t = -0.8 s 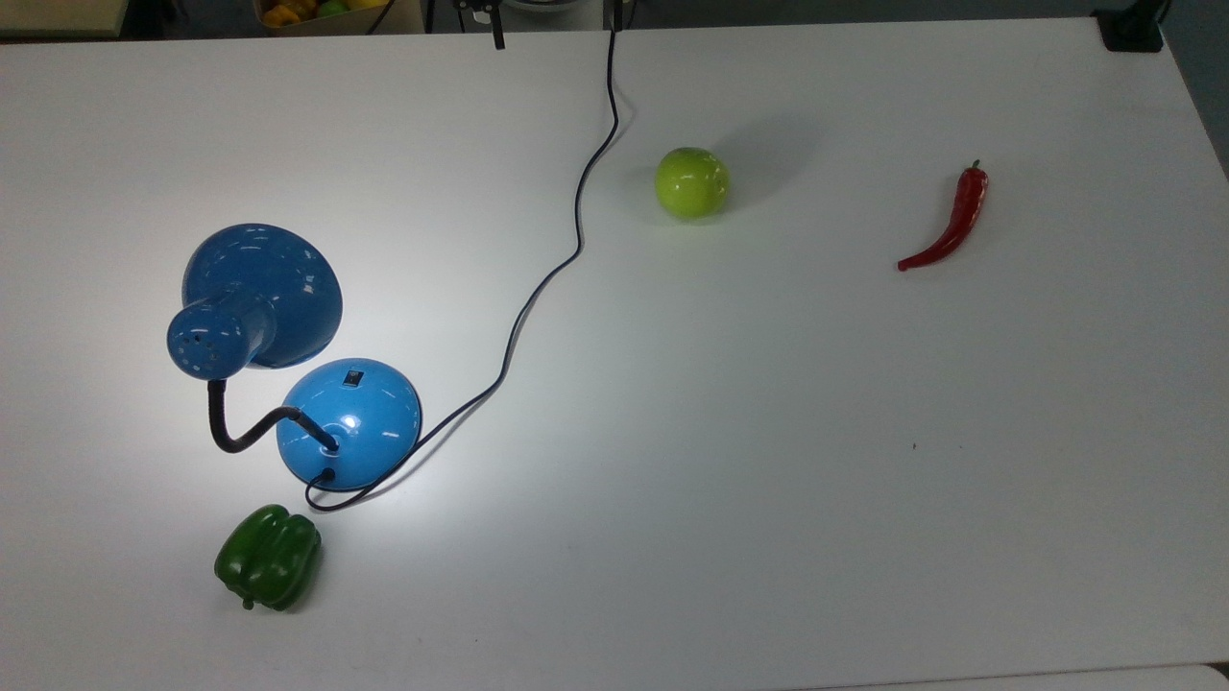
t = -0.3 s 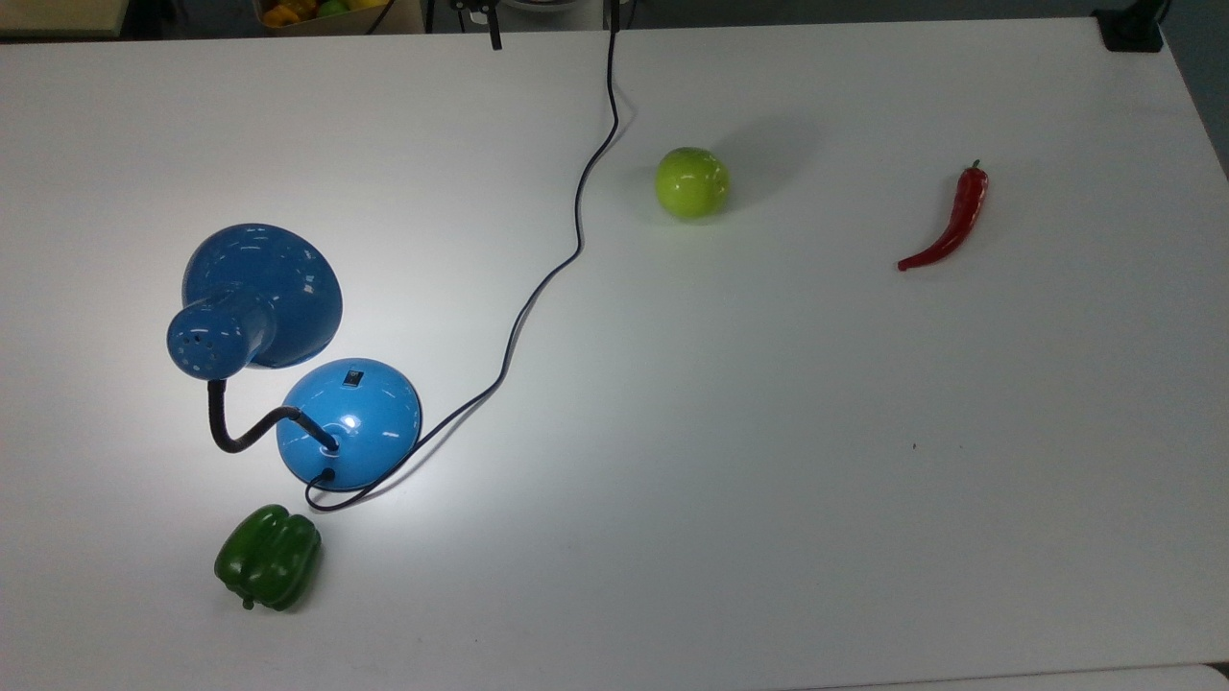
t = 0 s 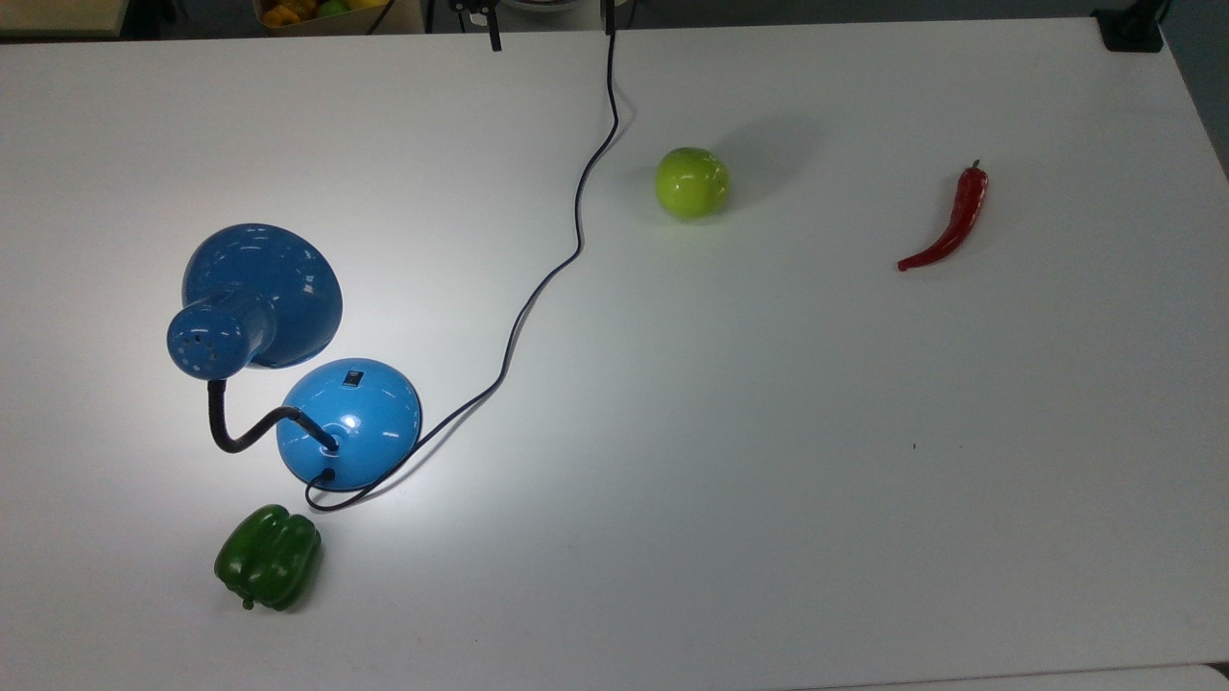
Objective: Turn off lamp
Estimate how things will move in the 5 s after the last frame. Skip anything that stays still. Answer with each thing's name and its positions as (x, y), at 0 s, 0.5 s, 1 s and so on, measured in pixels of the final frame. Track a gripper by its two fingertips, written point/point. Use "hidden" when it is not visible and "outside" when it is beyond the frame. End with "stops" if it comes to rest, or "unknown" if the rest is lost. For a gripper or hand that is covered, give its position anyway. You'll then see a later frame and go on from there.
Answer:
black robot gripper: (495, 48)/(611, 33) (525, 54)/(578, 47) (544, 62)/(554, 62) (527, 83)/(536, 83) (465, 129)/(475, 129) (408, 185)/(418, 185) (370, 245)/(380, 245) (359, 299)/(369, 299) (347, 342)/(357, 342) (344, 371)/(354, 371) (346, 381)/(355, 381)

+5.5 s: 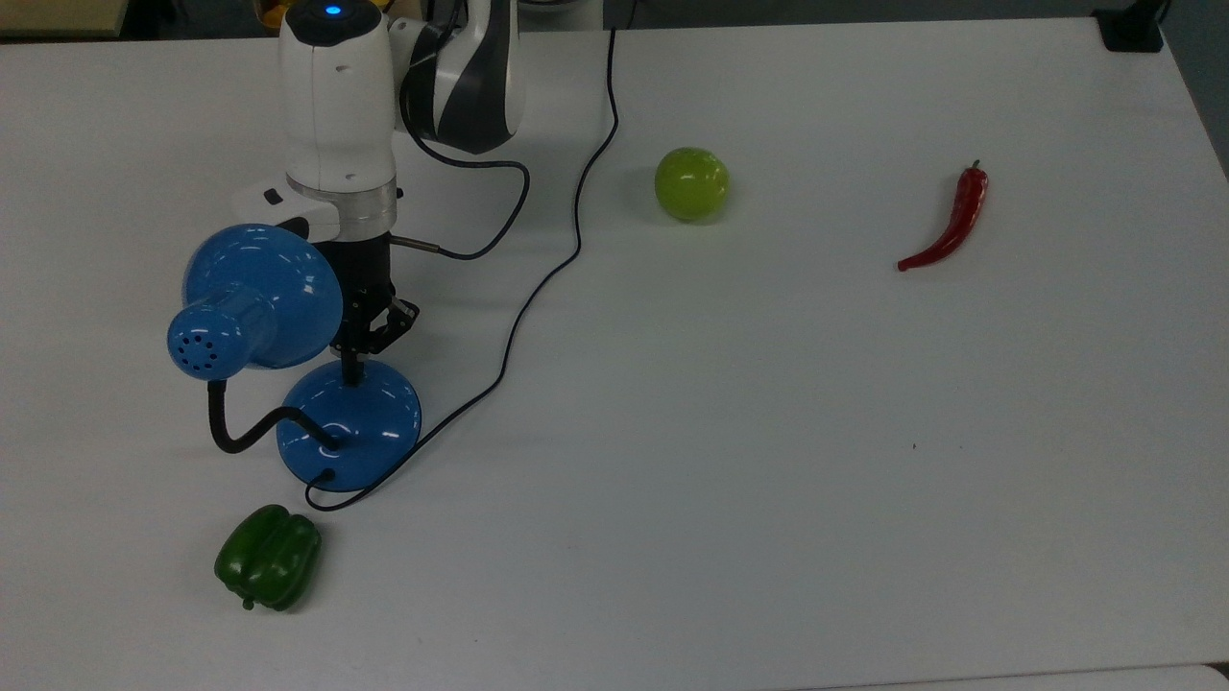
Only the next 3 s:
black robot gripper: (348, 384)/(355, 384) (348, 381)/(357, 381) (362, 319)/(372, 319) (365, 207)/(408, 212) (368, 93)/(453, 103) (402, 25)/(515, 33) (476, 43)/(592, 38)

